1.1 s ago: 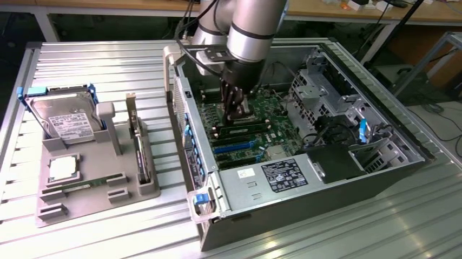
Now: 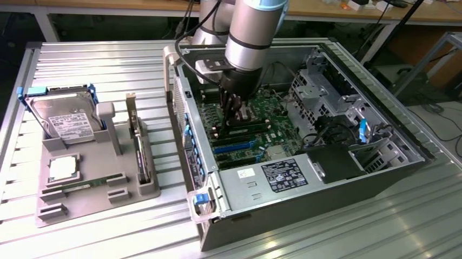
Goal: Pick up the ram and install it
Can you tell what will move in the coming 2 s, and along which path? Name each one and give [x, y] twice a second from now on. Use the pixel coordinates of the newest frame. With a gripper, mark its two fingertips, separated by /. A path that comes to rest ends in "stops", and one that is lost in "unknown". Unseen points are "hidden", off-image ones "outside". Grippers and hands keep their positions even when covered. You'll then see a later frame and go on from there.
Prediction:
gripper: [226, 128]/[226, 128] [226, 129]/[226, 130] [226, 128]/[226, 129] [235, 124]/[235, 124] [250, 122]/[250, 122]

